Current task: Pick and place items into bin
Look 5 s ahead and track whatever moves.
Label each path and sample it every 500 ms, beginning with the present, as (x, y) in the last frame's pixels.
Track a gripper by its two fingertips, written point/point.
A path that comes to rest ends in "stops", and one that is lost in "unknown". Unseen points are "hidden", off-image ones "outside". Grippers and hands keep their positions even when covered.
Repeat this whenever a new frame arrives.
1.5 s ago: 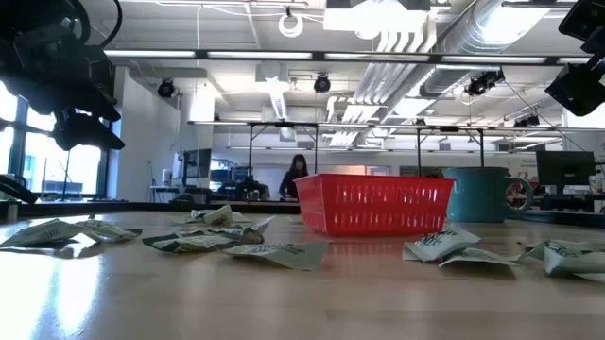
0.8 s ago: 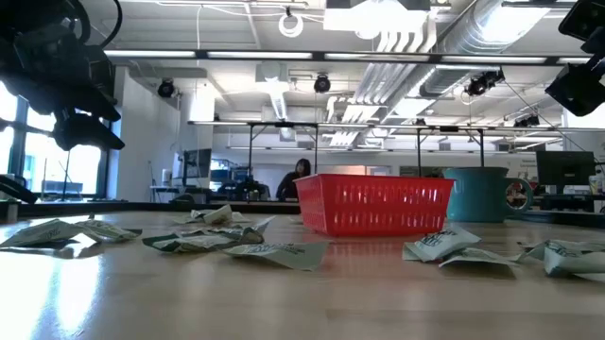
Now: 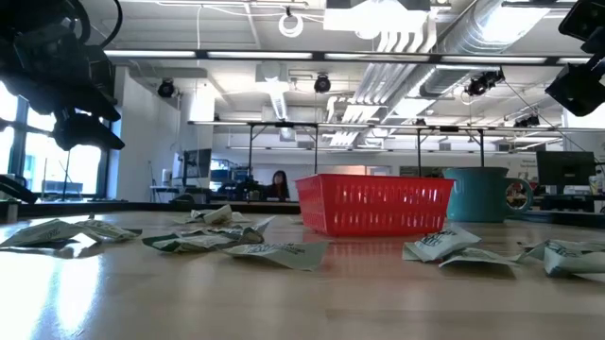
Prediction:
robot's left gripper: (123, 145)/(118, 117) (123, 145)/(118, 117) (153, 116)/(160, 89) (165, 55)/(166, 16) (164, 55)/(165, 18) (168, 59)/(168, 20) (168, 60)/(169, 20) (168, 62)/(170, 23) (168, 63)/(170, 24) (168, 63)/(170, 25) (167, 71)/(170, 34)
robot's right gripper: (588, 49)/(550, 91) (588, 49)/(550, 91) (555, 48)/(528, 84) outside/(498, 31) outside outside outside (430, 74)/(449, 79) (396, 139)/(406, 138) (399, 167)/(411, 173) (377, 171)/(379, 167)

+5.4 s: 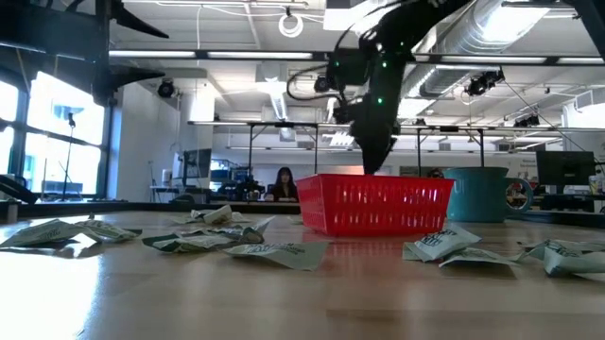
pale green tea packet: hidden hidden hidden hidden hidden (461, 217) hidden (323, 59) (358, 131) hidden hidden
robot's left gripper: (167, 72)/(170, 34) (167, 72)/(170, 34) (166, 73)/(170, 35) (166, 76)/(170, 39) (166, 76)/(170, 39) (166, 76)/(170, 39) (166, 77)/(170, 39) (164, 83)/(171, 46) (164, 87)/(171, 49) (164, 87)/(170, 49) (176, 93)/(179, 53)
robot's right gripper: (366, 178)/(373, 173) (401, 213)/(403, 204) (422, 216)/(427, 213) (429, 214)/(433, 213) (440, 226)/(443, 224) (453, 223)/(453, 223) (426, 210)/(426, 210) (319, 87)/(319, 87) (336, 114)/(336, 114) (377, 174)/(379, 176) (408, 112)/(403, 114)

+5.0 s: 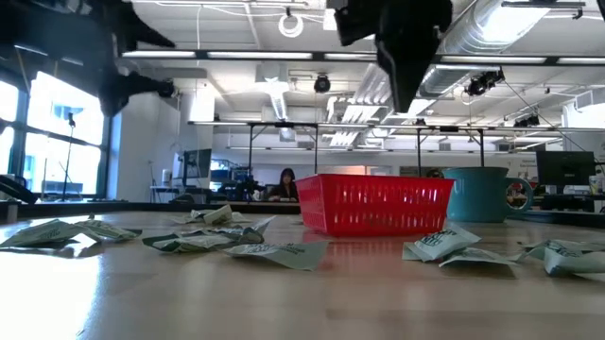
pale green tea packet: (217, 215) (217, 215) (217, 215) (217, 215) (217, 215) (217, 215) (215, 216) (212, 217) (223, 213) (280, 189) (337, 165)
robot's left gripper: (176, 93)/(179, 53) (207, 154)/(227, 134) (210, 186)/(237, 182) (202, 197)/(230, 199) (207, 196)/(235, 199) (220, 209)/(248, 211) (207, 215)/(233, 223) (212, 218)/(225, 224) (237, 203)/(238, 203) (333, 127)/(333, 126) (360, 138)/(361, 137)
robot's right gripper: (408, 112)/(403, 114) (471, 134)/(473, 130) (482, 146)/(481, 139) (461, 147)/(459, 141) (440, 150)/(443, 145) (440, 150)/(444, 146) (439, 150)/(445, 147) (432, 150)/(439, 147) (434, 149)/(440, 146) (460, 118)/(472, 117) (539, 110)/(555, 109)

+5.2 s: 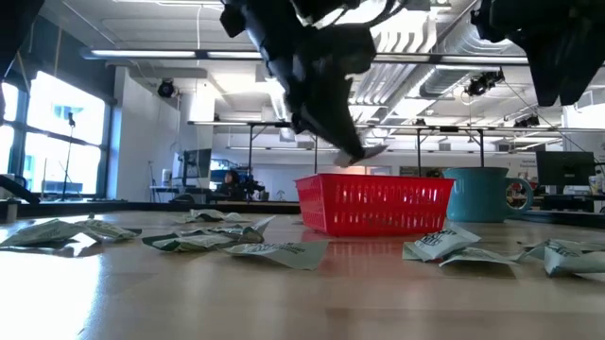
robot's left gripper: (363, 157)/(364, 156) (349, 171)/(357, 165) (301, 133)/(307, 130) (270, 136)/(276, 134) (264, 140)/(271, 138) (214, 118)/(221, 117) (172, 147)/(180, 144) (219, 181)/(226, 176) (214, 182)/(219, 174) stops
robot's right gripper: (549, 106)/(569, 106) (568, 100)/(553, 109) outside outside outside (418, 118)/(418, 118) (366, 150)/(378, 165) (415, 126)/(433, 146) (532, 147)/(509, 161) (598, 222)/(535, 226) (584, 236)/(523, 232)

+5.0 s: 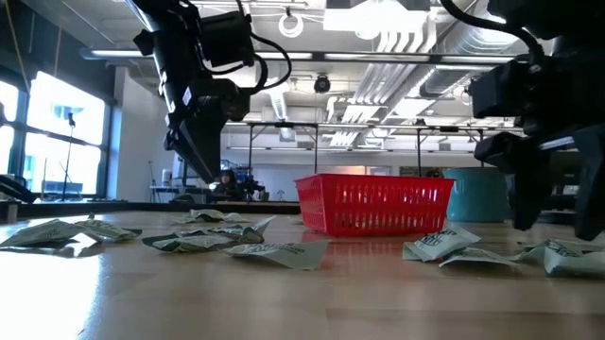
pale green tea packet: (563, 247) (557, 246) (545, 237) (465, 167) (392, 160) hidden hidden hidden hidden hidden hidden
pale green tea packet: (187, 219) (187, 219) (187, 219) (187, 219) (187, 219) (187, 219) (186, 219) (184, 219) (182, 218) (278, 131) (337, 123)
robot's left gripper: (212, 181)/(219, 175) (212, 181)/(219, 175) (212, 181)/(219, 175) (212, 181)/(219, 175) (197, 183)/(202, 179) (190, 177)/(199, 176) (173, 199)/(187, 199) (165, 223)/(180, 224) (183, 223)/(184, 223) (281, 134)/(281, 133) (347, 115)/(348, 113)
robot's right gripper: (584, 236)/(523, 232) (579, 252)/(528, 243) (570, 270)/(551, 265) (489, 187)/(488, 187) (388, 145)/(388, 146) (410, 159)/(418, 172) (444, 174)/(451, 177) (443, 174)/(450, 176) (462, 176)/(468, 177) (506, 165)/(512, 166) (570, 163)/(576, 165)

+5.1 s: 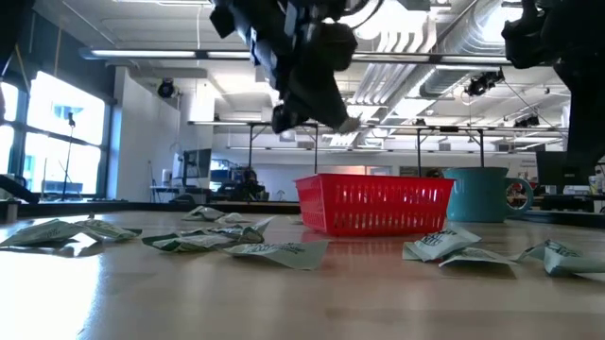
pale green tea packet: (233, 218) (233, 218) (233, 218) (233, 218) (233, 218) (233, 218) (232, 219) (232, 219) (266, 175) (308, 120) hidden
robot's left gripper: (351, 132)/(352, 131) (351, 157)/(363, 145) (349, 127)/(362, 113) (297, 148)/(306, 134) (285, 134)/(296, 117) (240, 174)/(249, 165) (246, 199)/(249, 200) (234, 222)/(236, 224) (246, 217)/(246, 218) (318, 121)/(318, 121) (353, 140)/(358, 129)
robot's right gripper: (575, 164)/(581, 166) (561, 164)/(568, 166) (532, 163)/(540, 164) (500, 170)/(509, 169) (479, 170)/(489, 168) (477, 174)/(488, 173) (471, 174)/(482, 173) (473, 174)/(484, 174) (475, 175)/(486, 174) (478, 175)/(488, 174) (489, 177)/(497, 175)

